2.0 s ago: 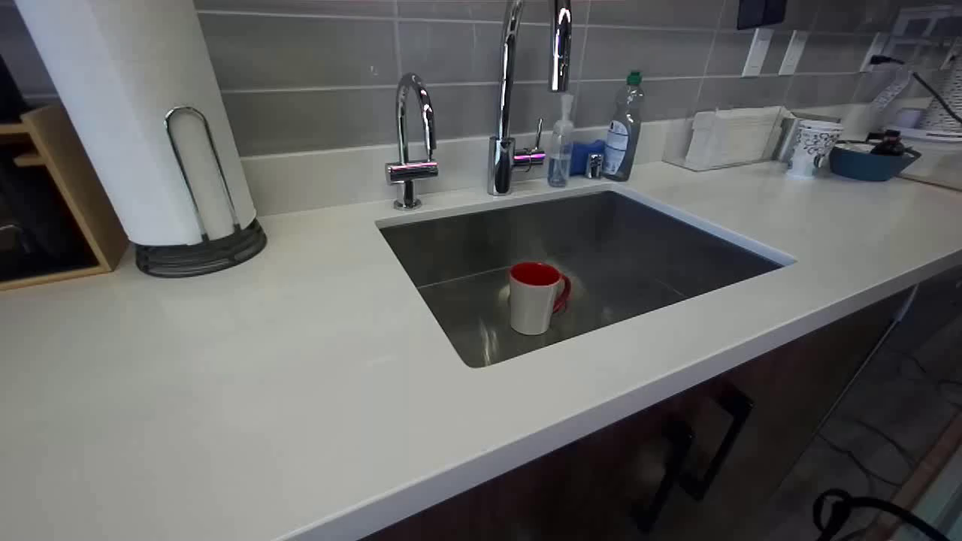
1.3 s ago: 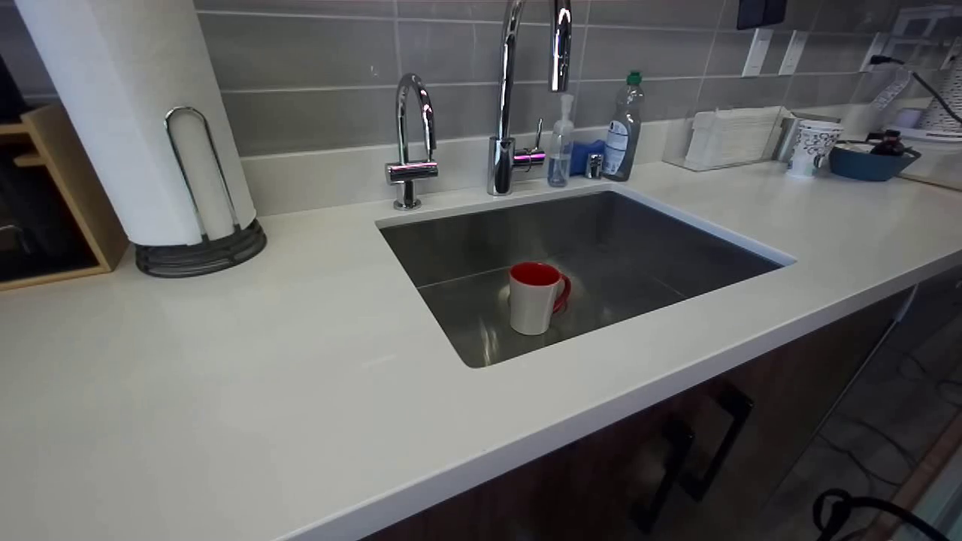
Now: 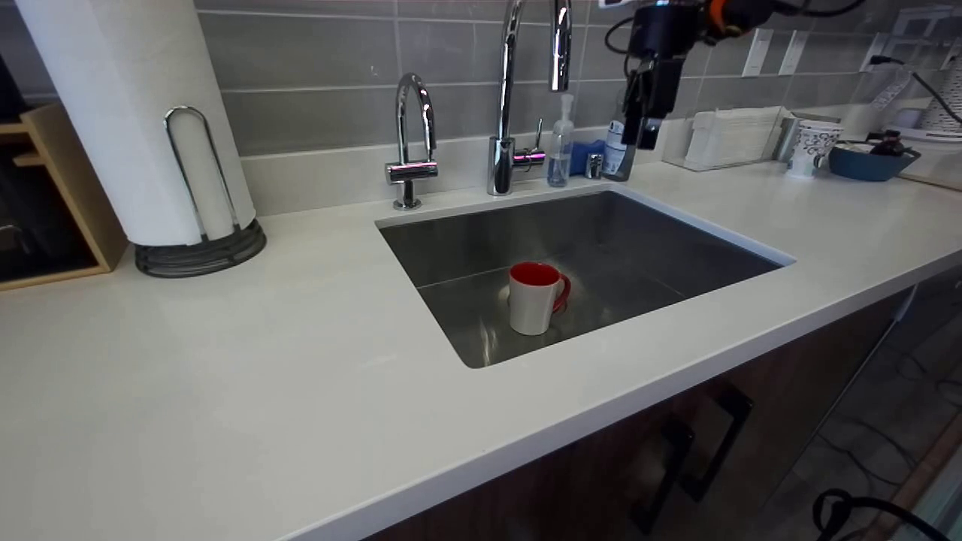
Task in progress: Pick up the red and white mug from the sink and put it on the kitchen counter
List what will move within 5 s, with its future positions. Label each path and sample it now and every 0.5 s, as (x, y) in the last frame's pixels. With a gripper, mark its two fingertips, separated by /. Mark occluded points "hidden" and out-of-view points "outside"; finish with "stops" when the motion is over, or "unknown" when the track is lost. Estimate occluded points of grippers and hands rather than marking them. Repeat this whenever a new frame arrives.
gripper: (631, 143)/(646, 147) (612, 169)/(626, 171) (607, 180)/(627, 184) (599, 187)/(619, 199) (595, 223)/(610, 237) (595, 223)/(609, 237) (584, 236)/(600, 259) (571, 251)/(595, 278) (569, 269)/(593, 292) (558, 280)/(575, 297) (555, 286)/(569, 300)

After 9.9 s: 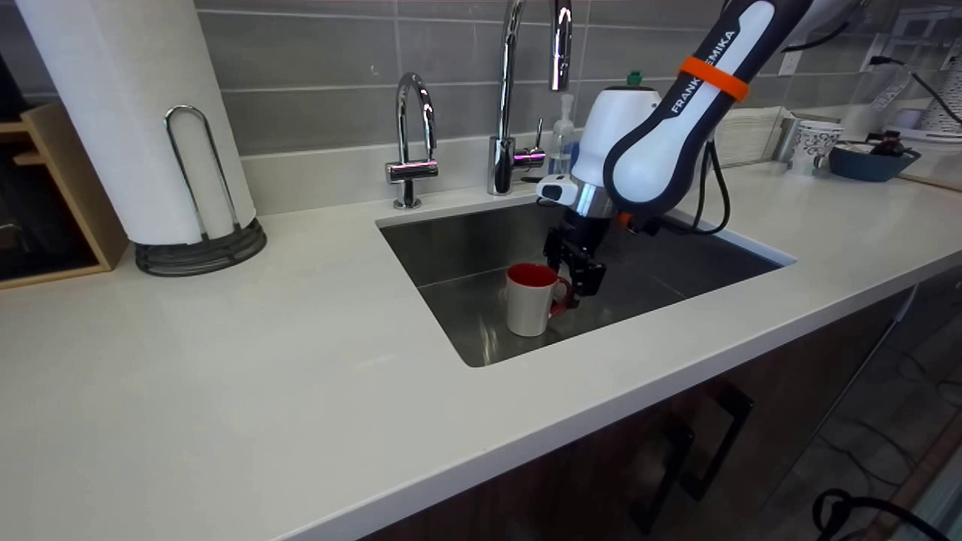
gripper: (551, 283)/(571, 306) (556, 291)/(567, 304) (561, 295)/(566, 301) (563, 297)/(568, 303) (564, 301)/(569, 307) (558, 289)/(563, 294) (562, 288)/(567, 293) (570, 293)/(575, 298) (577, 299)/(582, 304) (575, 295)/(586, 305) (575, 282)/(596, 304)

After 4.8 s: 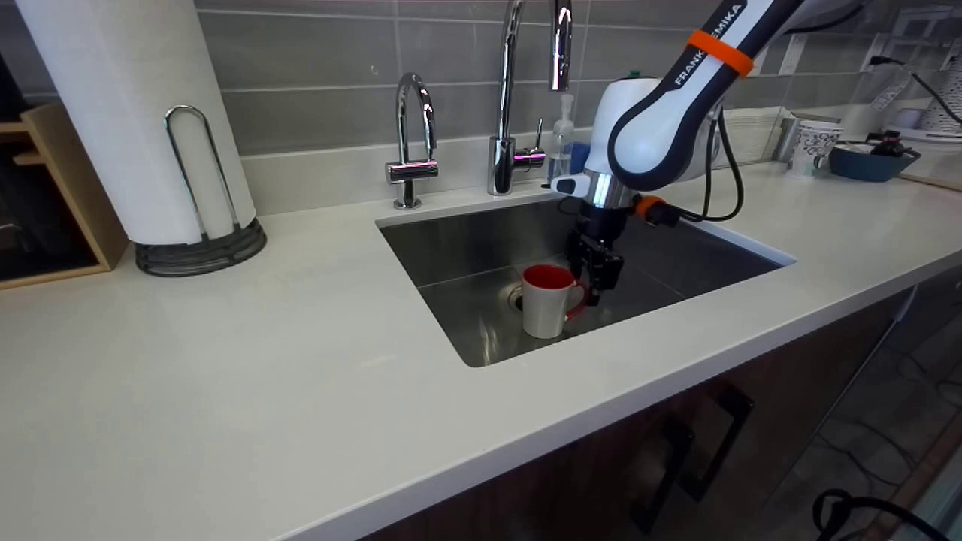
red and white mug: (549, 301) (549, 301) (549, 301) (549, 301) (549, 300) (550, 293) (551, 287) (558, 274) (583, 245) (615, 213) (651, 183)
gripper: (574, 287)/(591, 304) (577, 285)/(595, 304) (577, 291)/(590, 305) (579, 296)/(586, 304) (581, 297)/(585, 302) (576, 300)/(581, 305) (575, 294)/(578, 299) (591, 281)/(594, 286) (614, 251)/(617, 255) (653, 222)/(655, 225) (689, 194)/(690, 197)

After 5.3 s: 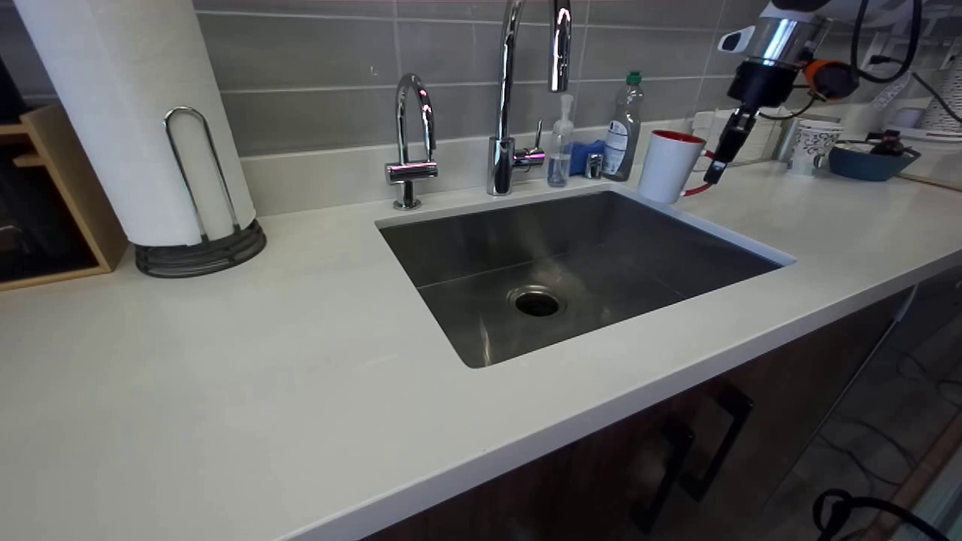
red and white mug: (672, 167) (709, 158) (729, 158) (735, 165) stops
gripper: (711, 180)/(711, 182) (748, 171)/(745, 173) (768, 170)/(764, 171) (774, 181)/(769, 182) (771, 182)/(766, 184) (772, 171)/(757, 175) (780, 160)/(754, 164) (806, 142)/(774, 142) (816, 120)/(779, 119) (832, 81)/(784, 82) (840, 74)/(791, 74)

